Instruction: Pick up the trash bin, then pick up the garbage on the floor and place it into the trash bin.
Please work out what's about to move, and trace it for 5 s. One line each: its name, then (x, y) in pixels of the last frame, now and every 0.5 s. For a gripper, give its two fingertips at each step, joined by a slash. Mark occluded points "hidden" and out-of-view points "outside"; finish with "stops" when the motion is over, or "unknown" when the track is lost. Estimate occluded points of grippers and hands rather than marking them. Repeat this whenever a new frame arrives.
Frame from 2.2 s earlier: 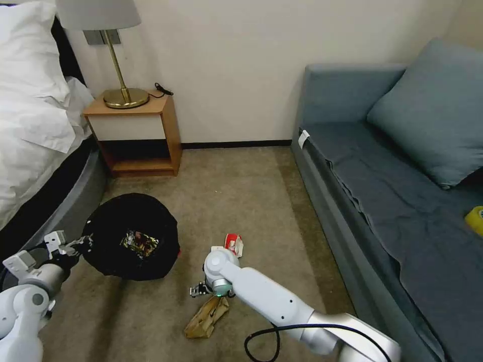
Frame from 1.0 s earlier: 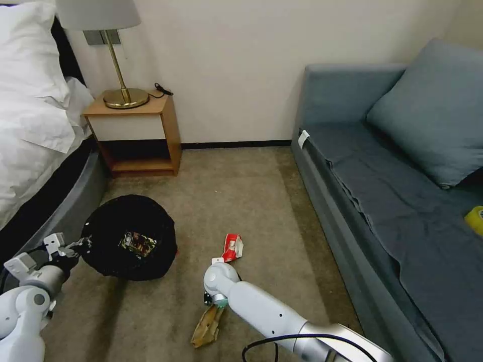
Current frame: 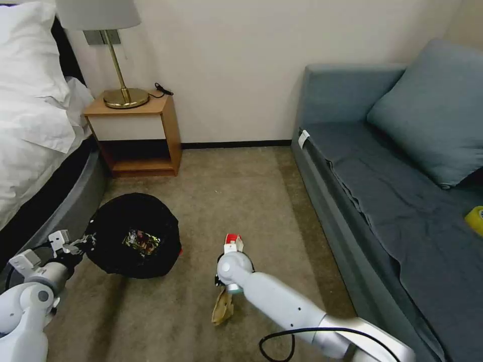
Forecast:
trash bin with black liner: (133, 235) (141, 238) (150, 240) (157, 242) (154, 240) (149, 239) (143, 239) (138, 239) (134, 240) stops
crumpled brown paper bag: (224, 302) (201, 256) (178, 210) (158, 180) (155, 217) (153, 235) (154, 242) (153, 246) (150, 248) (148, 249) (147, 251)
robot's left gripper: (98, 231)/(100, 231) (109, 229)/(110, 229) (116, 231)/(117, 231) (125, 233)/(126, 233) (124, 233)/(125, 233) (121, 232)/(122, 232) (113, 234)/(115, 233) (101, 233)/(102, 233) (99, 237)/(100, 236) (98, 237)/(99, 236) (95, 239)/(96, 238)
robot's right gripper: (227, 279)/(227, 279) (227, 240)/(227, 240) (215, 168)/(214, 168) (156, 173)/(156, 173) (155, 215)/(153, 216) (167, 214)/(149, 222) (191, 185)/(162, 195) (229, 210)/(205, 219) (249, 233)/(226, 237) (252, 242)/(230, 245) (251, 250)/(229, 254)

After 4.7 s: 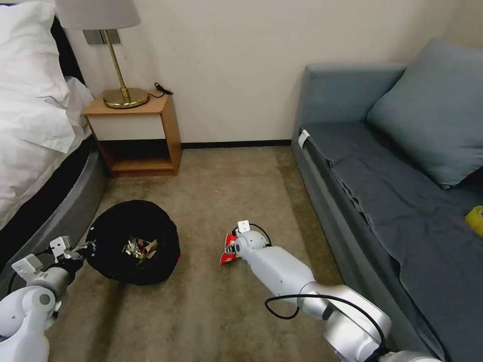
trash bin with black liner: (133, 242) (131, 244) (131, 244) (132, 244) (134, 244) (137, 244) (148, 237) (153, 236) (157, 237) (160, 239) (161, 246)
crumpled brown paper bag: (148, 250) (146, 251) (148, 252) (149, 253) (151, 252) (153, 252) (162, 245) (168, 243) hidden hidden (176, 253)
red and white wrapper: (232, 249) (231, 249) (229, 249) (227, 248) (223, 231) (222, 191) (184, 160) (142, 180) (146, 218) (158, 249) (159, 254)
robot's left gripper: (97, 238)/(99, 238) (96, 239)/(97, 239) (97, 240)/(98, 240) (98, 241)/(99, 240) (100, 239)/(101, 238) (104, 238)/(105, 237) (115, 230)/(116, 230) (121, 228)/(122, 228) (126, 231)/(127, 230) (126, 231)/(127, 230) (129, 239)/(130, 238)
robot's right gripper: (252, 246)/(230, 250) (250, 251)/(228, 256) (246, 254)/(237, 257) (238, 253)/(238, 253) (228, 234)/(228, 234) (232, 198)/(232, 198) (199, 165)/(199, 165) (161, 191)/(161, 192) (165, 222)/(164, 222) (177, 210)/(159, 221) (245, 171)/(215, 185)

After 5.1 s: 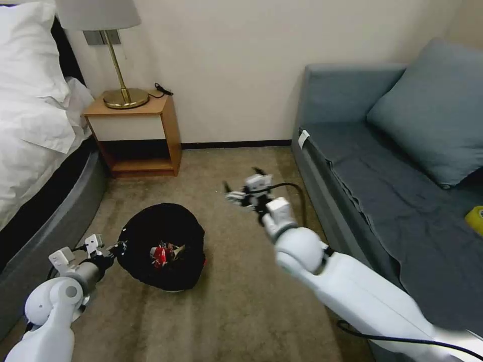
trash bin with black liner: (162, 247) (162, 253) (165, 254) stops
red and white wrapper: (159, 256) (160, 261) (162, 262) (164, 262) stops
robot's left gripper: (129, 241)/(130, 240) (129, 246)/(130, 245) (132, 247)/(133, 246) (129, 246)/(136, 242) (115, 231)/(138, 226) (120, 229)/(151, 227) (115, 240)/(150, 238) (109, 240)/(145, 236) (103, 240)/(139, 234) stops
robot's right gripper: (260, 168)/(230, 182) (306, 185)/(272, 194) (318, 202)/(282, 210) (323, 206)/(286, 214) (328, 209)/(291, 214) (337, 218)/(299, 219) (340, 226)/(301, 228) (339, 227)/(301, 229) stops

